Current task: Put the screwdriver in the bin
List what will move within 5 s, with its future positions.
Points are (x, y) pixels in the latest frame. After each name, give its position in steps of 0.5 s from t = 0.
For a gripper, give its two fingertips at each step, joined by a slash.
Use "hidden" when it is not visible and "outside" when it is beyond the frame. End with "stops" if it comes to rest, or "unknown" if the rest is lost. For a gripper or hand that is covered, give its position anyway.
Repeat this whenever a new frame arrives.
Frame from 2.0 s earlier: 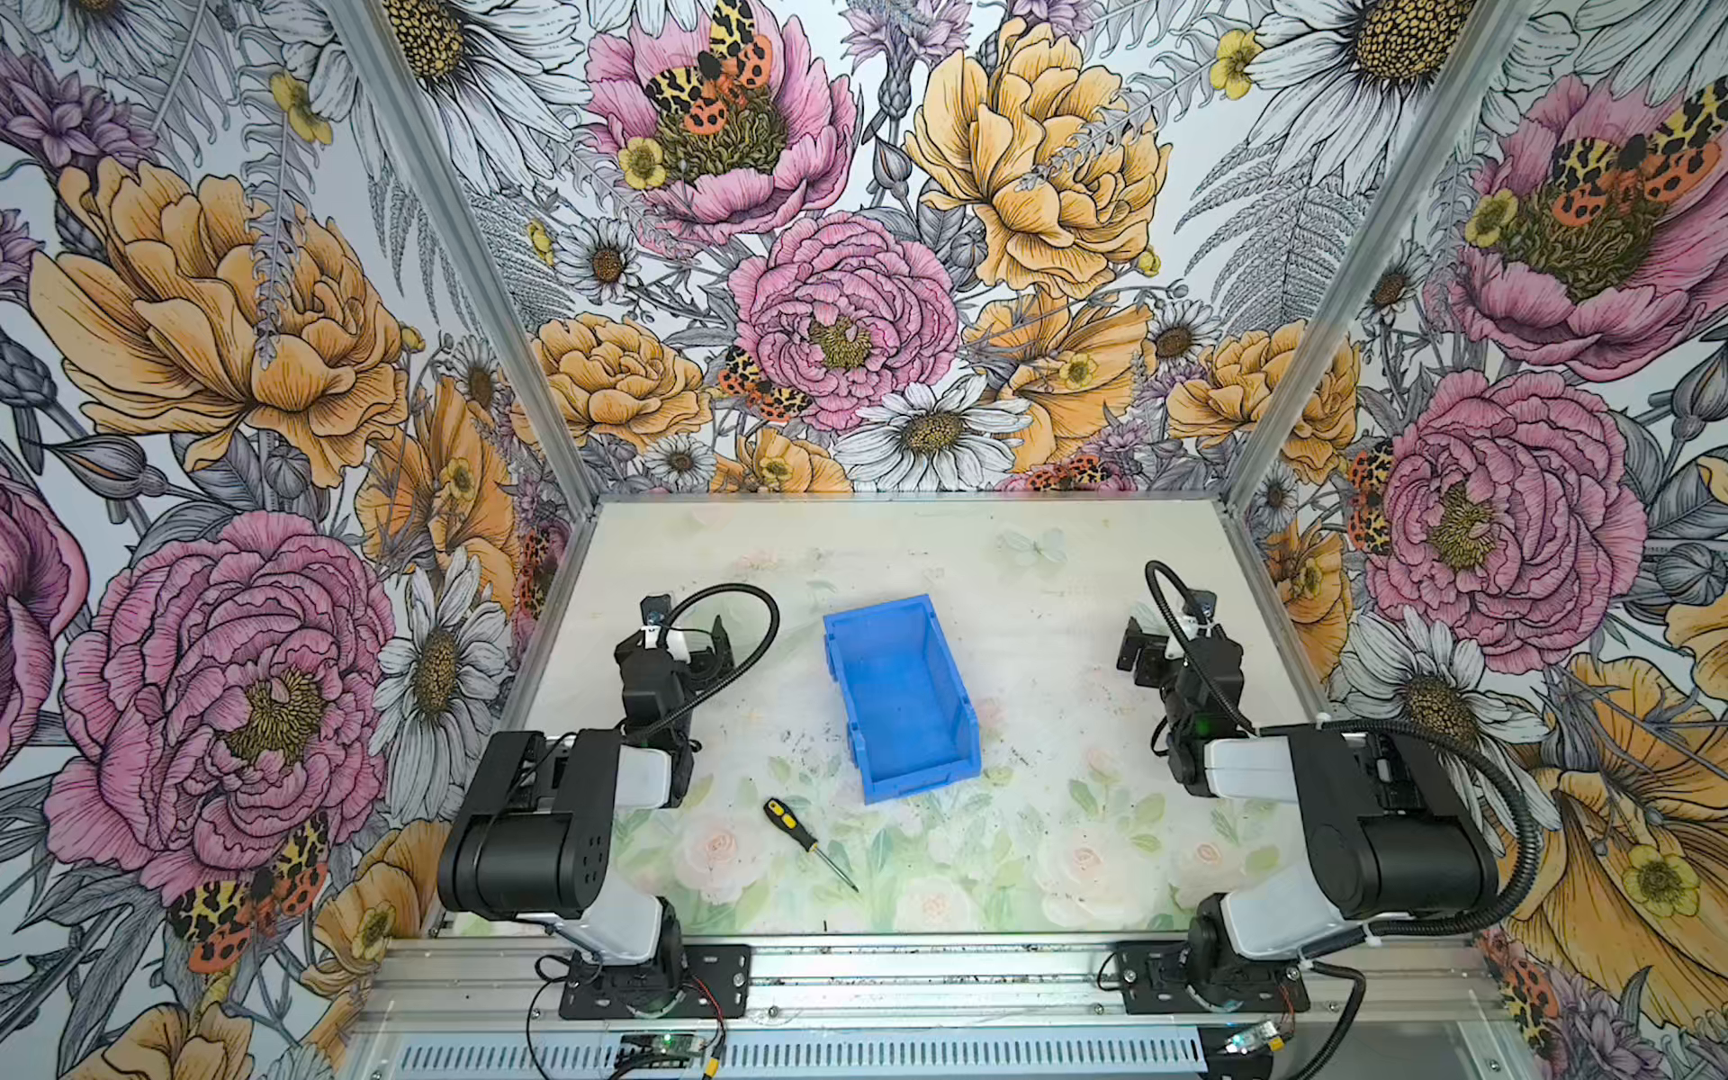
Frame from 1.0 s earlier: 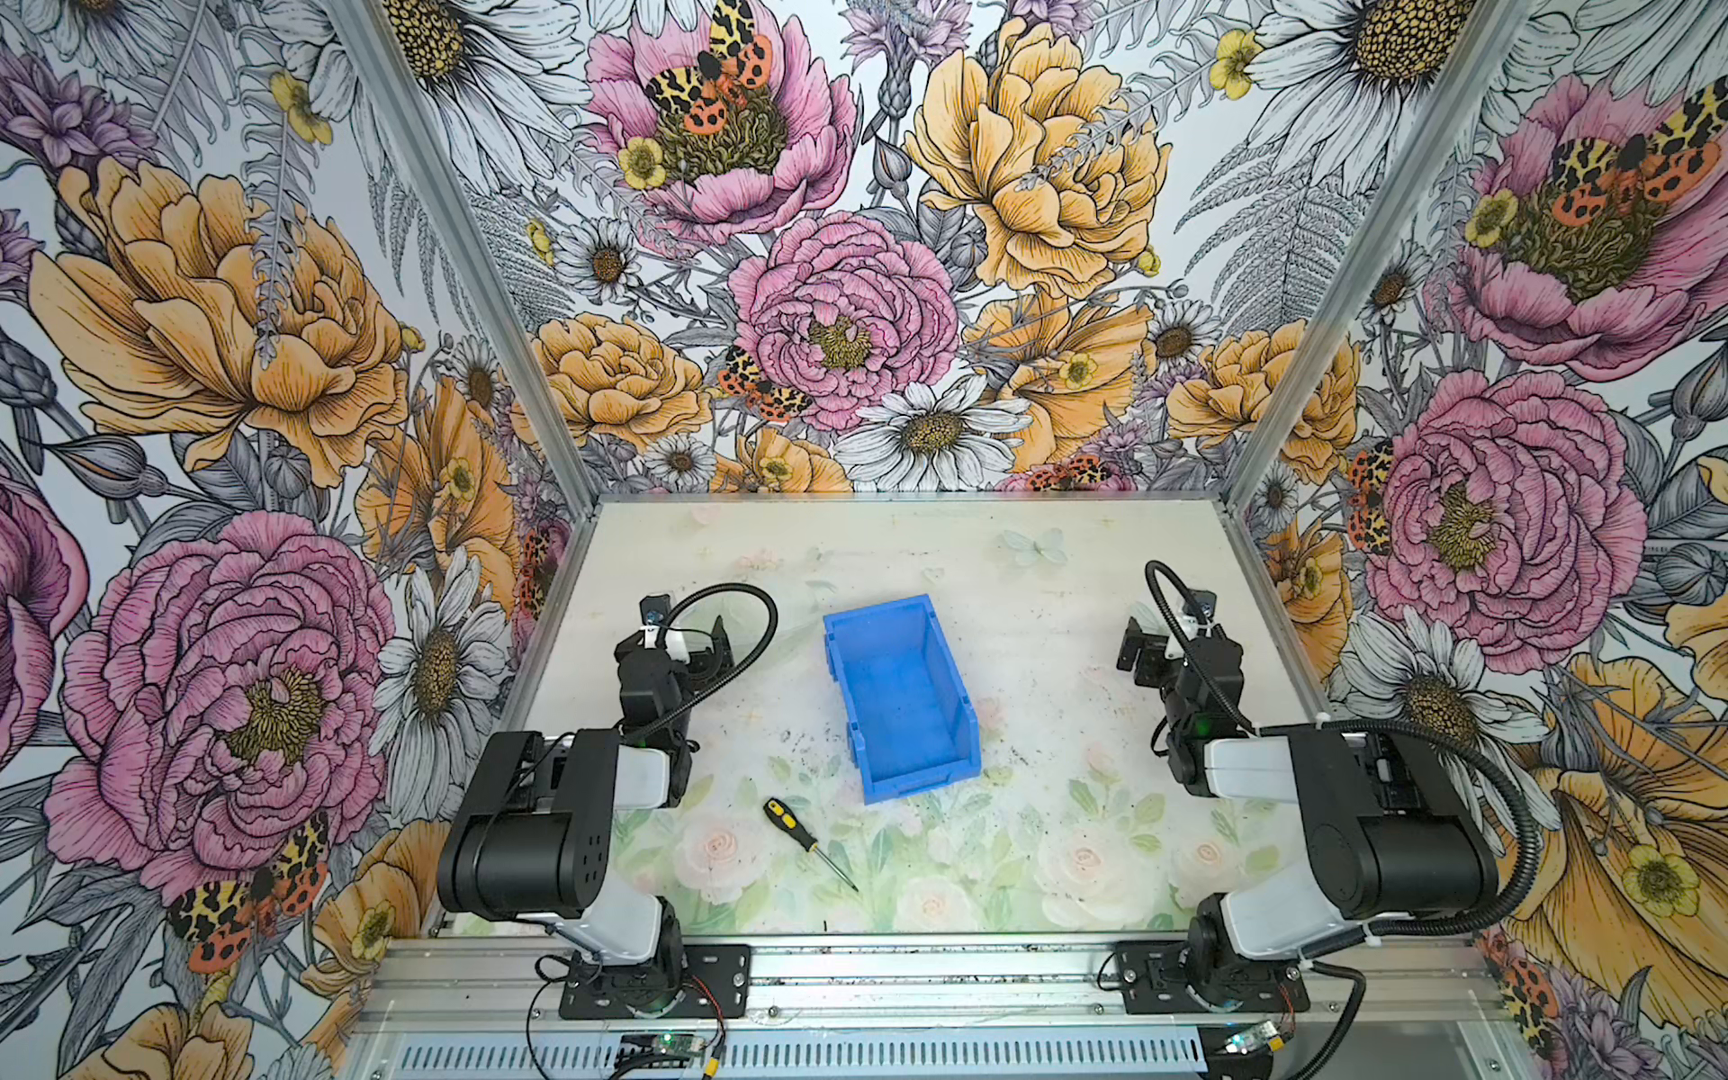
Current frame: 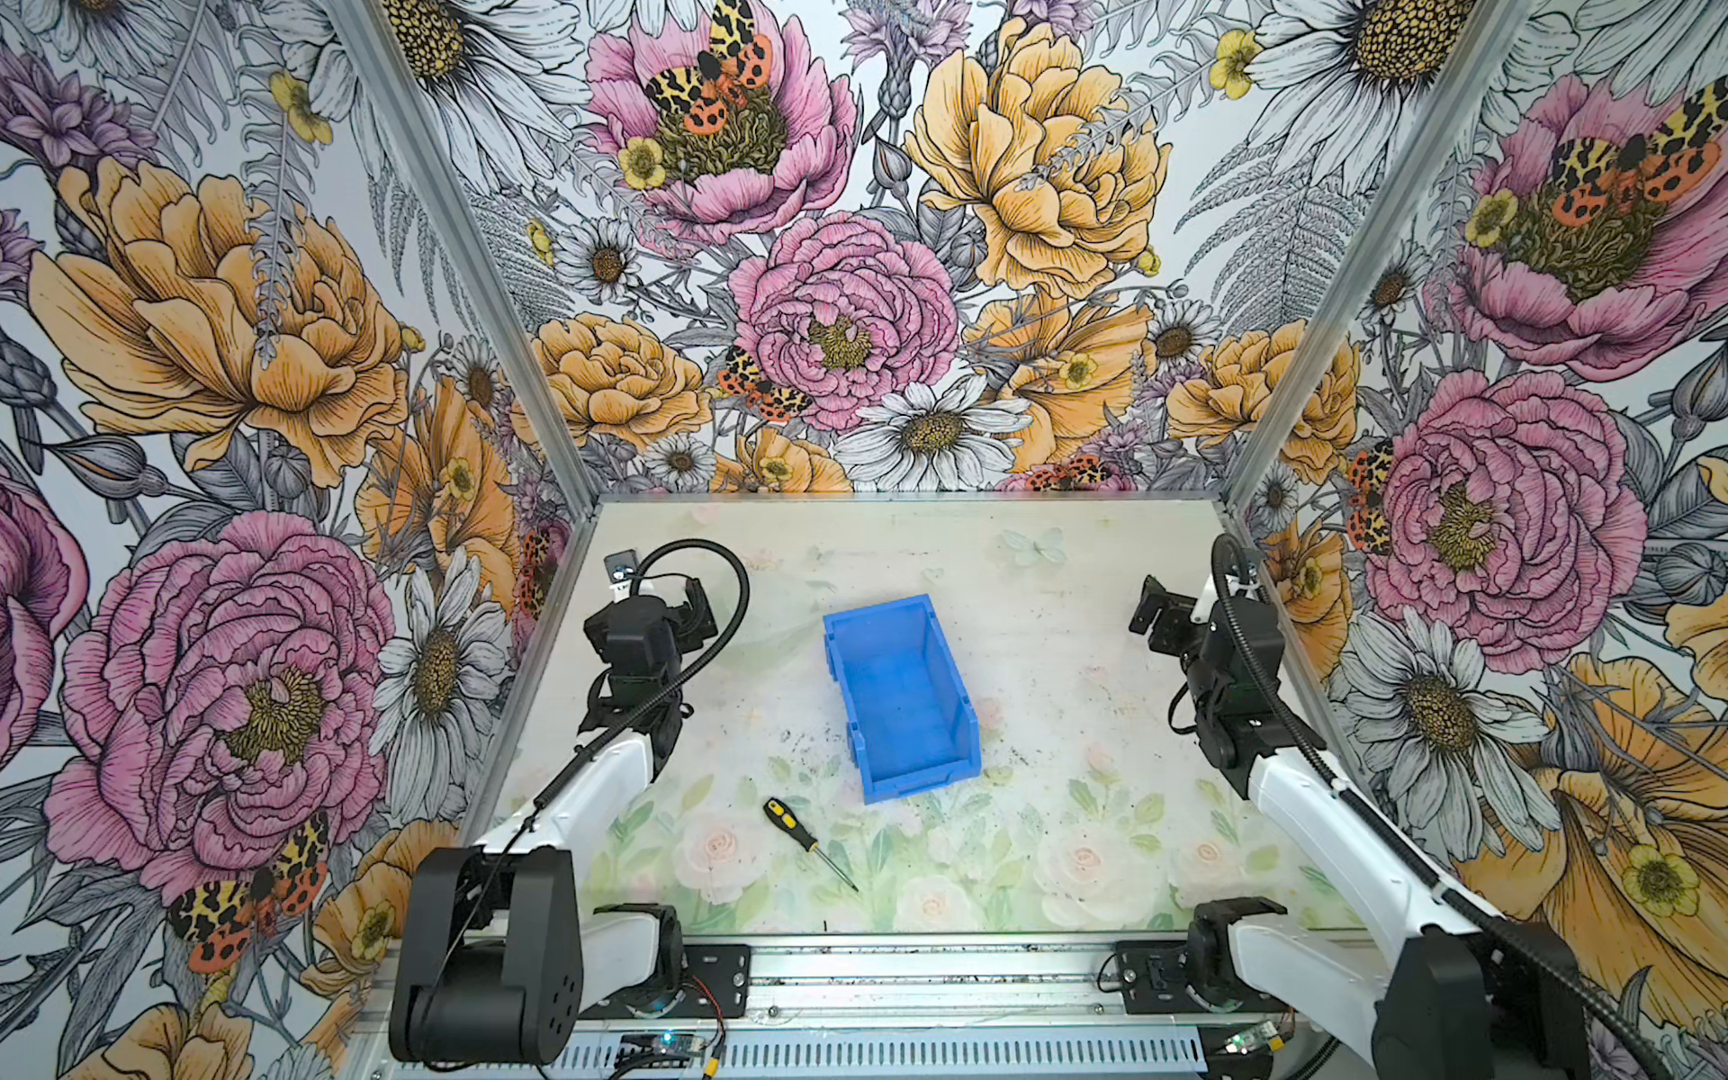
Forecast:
black and yellow screwdriver: (805, 837) (805, 837) (805, 837) (805, 837) (805, 837) (807, 837) (807, 837) (805, 772) (857, 701) (904, 670) (915, 678)
left gripper: (610, 599)/(691, 578) (678, 618)/(756, 626) (729, 705)/(802, 718) (751, 802)/(813, 772) (759, 832)/(810, 799) (775, 834)/(807, 807) (783, 823)/(802, 810) (783, 756)/(802, 745) (838, 685)/(859, 674) (888, 653)/(910, 645) (899, 661)/(921, 653)
right gripper: (1148, 575)/(1228, 580) (1034, 594)/(1112, 597) (921, 734)/(983, 688) (910, 815)/(959, 756) (921, 832)/(967, 772) (929, 826)/(975, 767) (937, 815)/(983, 759) (948, 794)/(996, 740) (979, 756)/(1039, 714) (996, 751)/(1061, 710) (1002, 742)/(1069, 705)

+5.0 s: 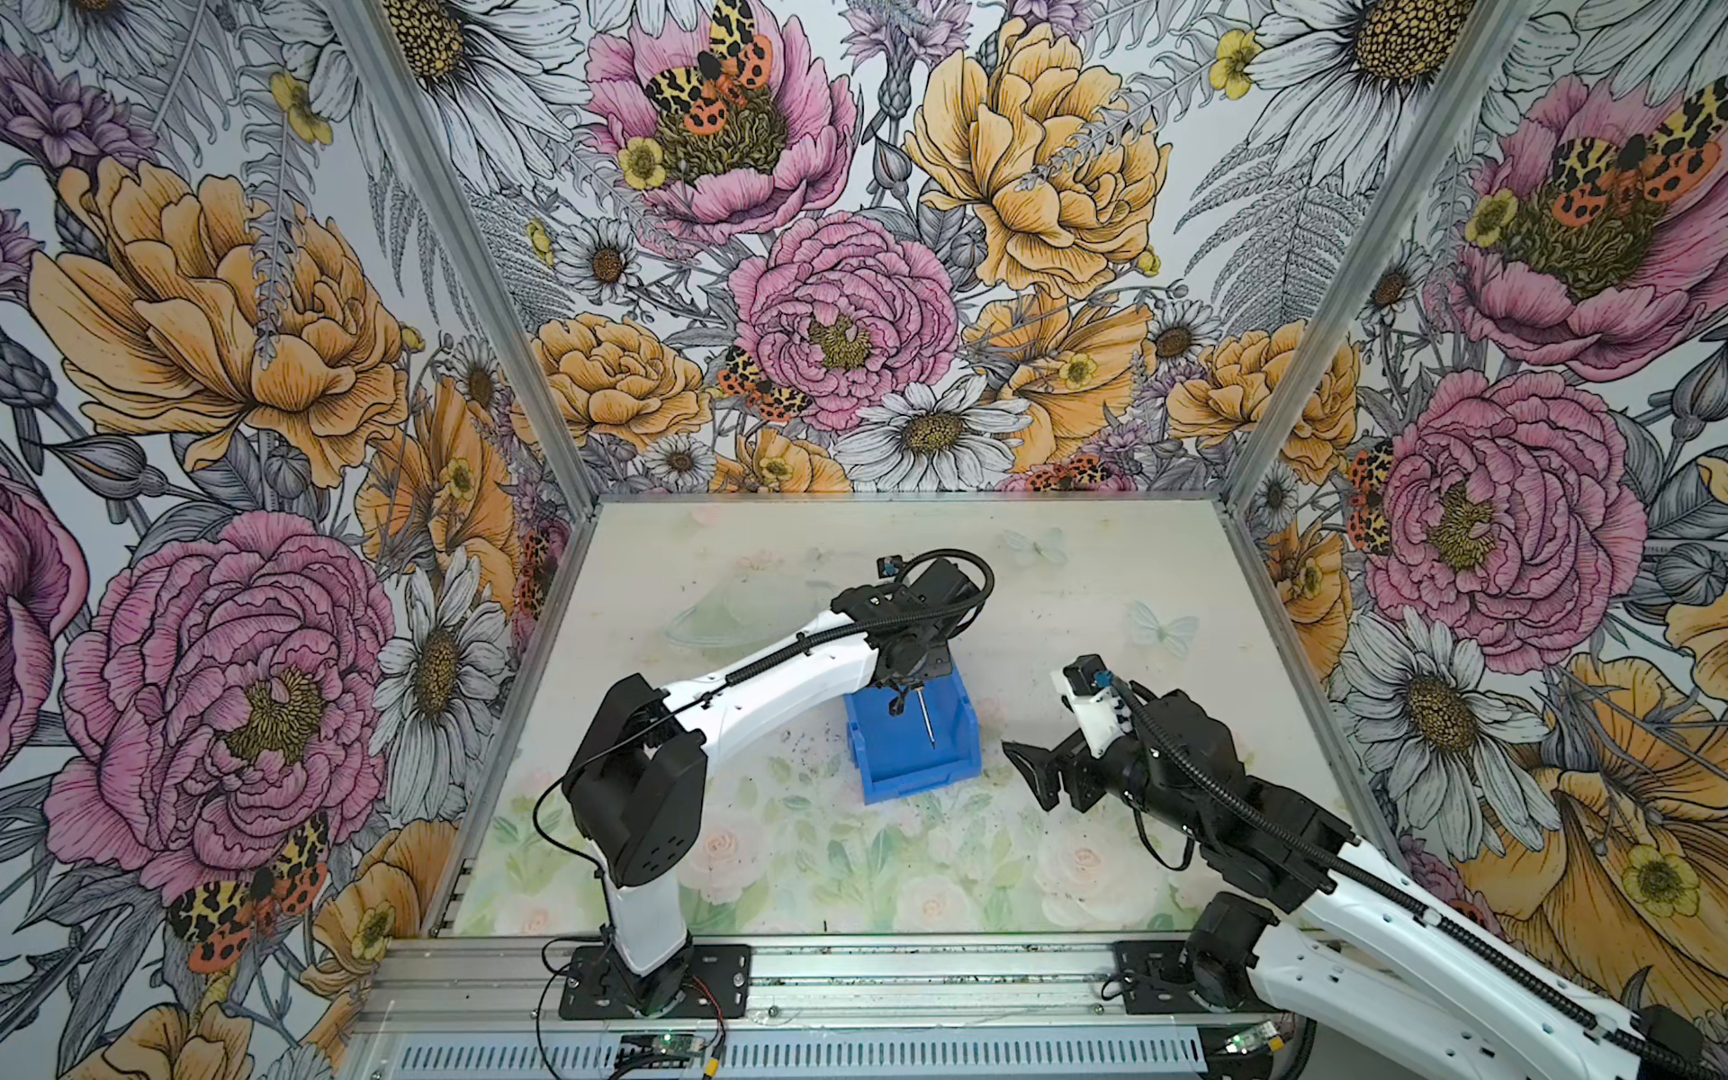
left gripper: (899, 661)/(921, 653) (902, 675)/(923, 667) (896, 686)/(918, 678) (891, 694)/(913, 686) (888, 697)/(910, 688) (886, 697)/(914, 688) (883, 691)/(921, 682) (880, 673)/(928, 663) (862, 649)/(925, 645) (702, 667)/(780, 675) (602, 702)/(691, 675)
right gripper: (1002, 742)/(1069, 705) (1007, 740)/(1075, 702) (1007, 740)/(1075, 702) (1010, 740)/(1077, 702) (1012, 740)/(1080, 702) (1015, 738)/(1082, 702) (1021, 733)/(1089, 700) (1042, 717)/(1115, 693) (1075, 694)/(1156, 686) (1120, 694)/(1207, 694) (1137, 702)/(1223, 699)

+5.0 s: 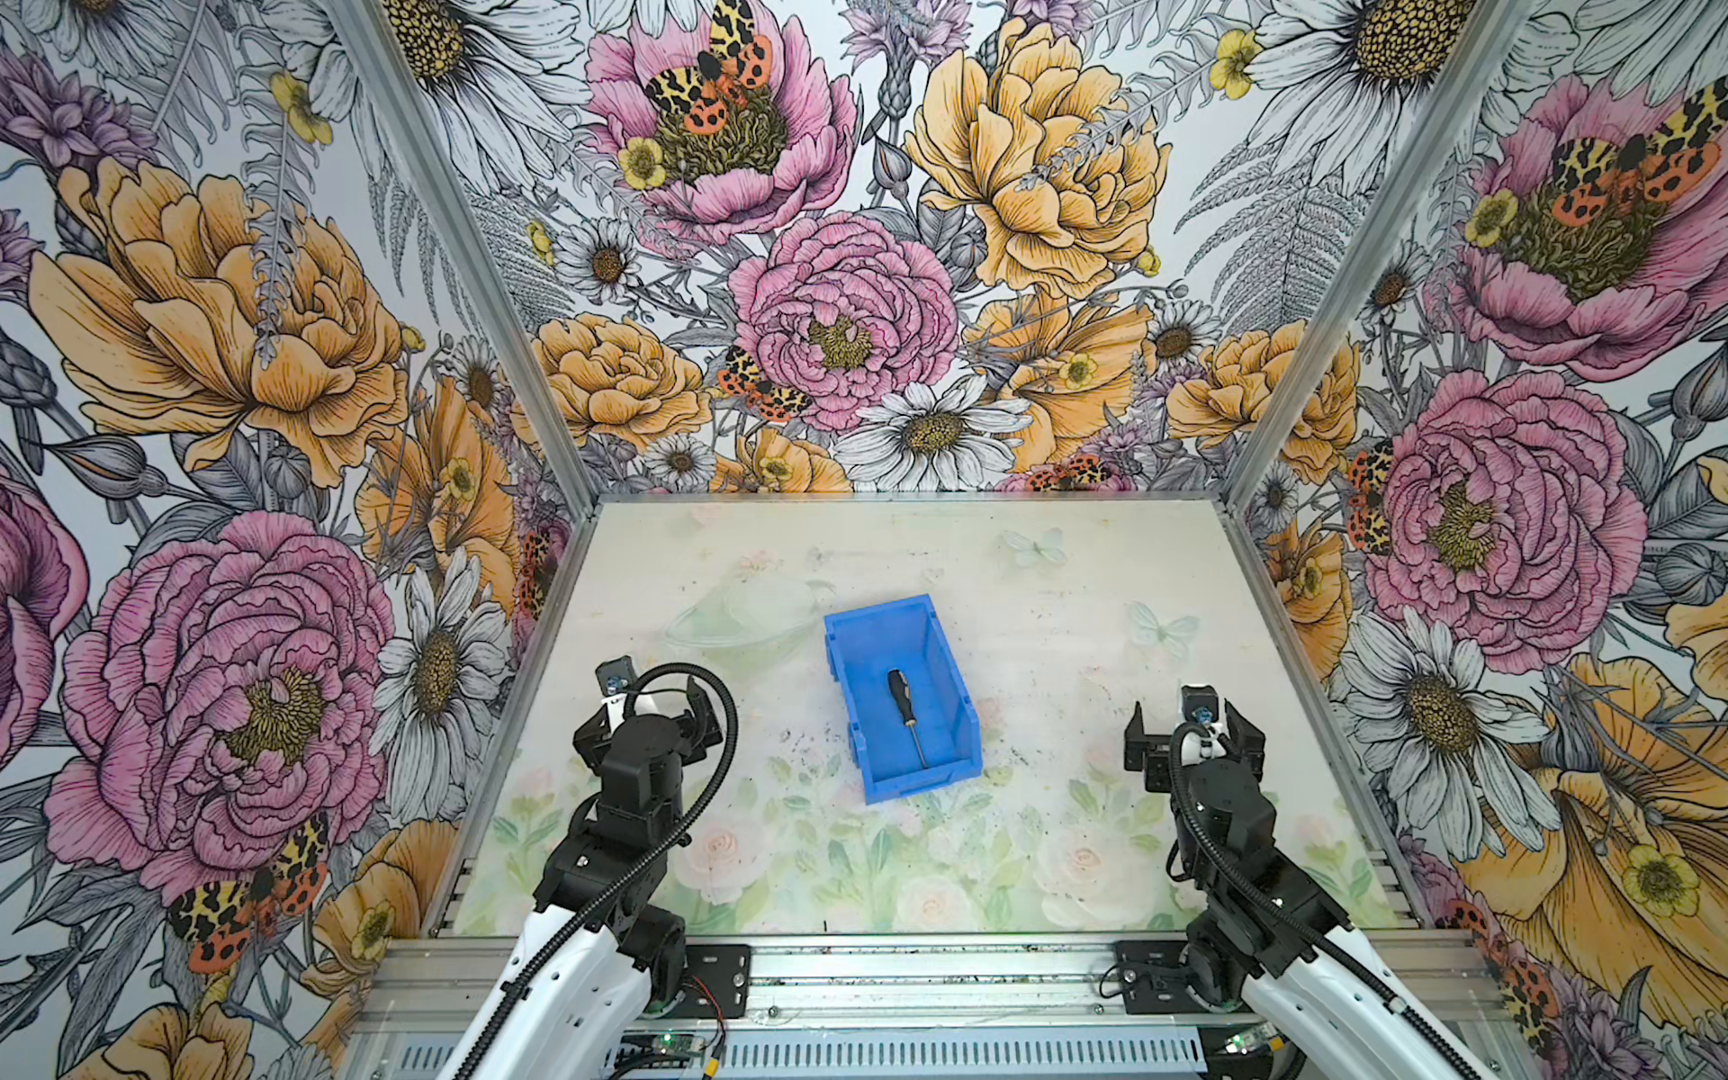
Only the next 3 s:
left gripper: (602, 702)/(691, 675) (597, 713)/(683, 691) (594, 694)/(672, 664) (594, 683)/(672, 656) (599, 675)/(678, 651) (626, 635)/(701, 620) (637, 626)/(710, 616)
right gripper: (1137, 702)/(1223, 699) (1139, 697)/(1220, 694) (1126, 656)/(1201, 653) (1120, 637)/(1193, 634) (1120, 621)/(1193, 621) stops

